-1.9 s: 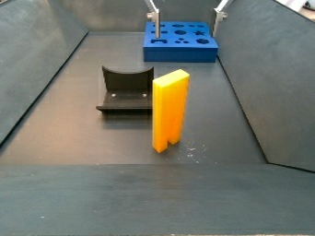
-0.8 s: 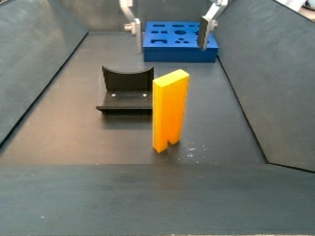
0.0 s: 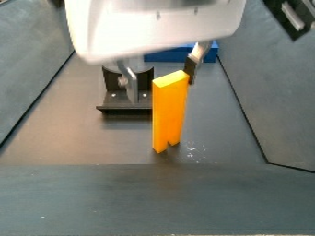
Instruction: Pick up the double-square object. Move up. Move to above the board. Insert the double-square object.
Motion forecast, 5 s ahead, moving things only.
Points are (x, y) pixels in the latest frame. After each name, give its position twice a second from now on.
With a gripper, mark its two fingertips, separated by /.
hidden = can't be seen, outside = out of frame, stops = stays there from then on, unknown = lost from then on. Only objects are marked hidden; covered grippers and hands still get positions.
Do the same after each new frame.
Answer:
yellow double-square peg: (169, 110) (166, 112) (162, 113) (161, 109) (161, 102) (161, 95) (173, 81) (187, 60) (194, 38) (202, 16) (198, 6)
gripper: (137, 97)/(185, 82) (141, 117)/(182, 97) (153, 108)/(172, 100) (151, 103)/(171, 96) (154, 105)/(173, 98) (152, 91)/(173, 84) (162, 74)/(185, 67) (180, 48)/(207, 42) (197, 6)/(227, 3) outside outside

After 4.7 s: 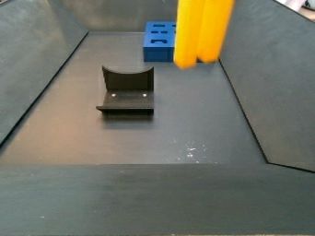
yellow double-square peg: (205, 7) (194, 5) (183, 2) (180, 1) hidden hidden hidden (161, 2) (163, 4) (162, 6) (161, 7)

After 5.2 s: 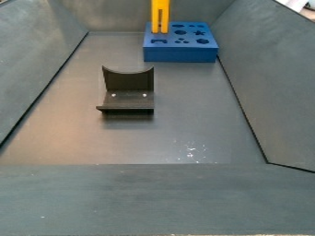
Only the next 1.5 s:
yellow double-square peg: (160, 8) (164, 9) (164, 13) (165, 14)
gripper: outside outside (159, 3)/(170, 3) (160, 2)/(171, 3)

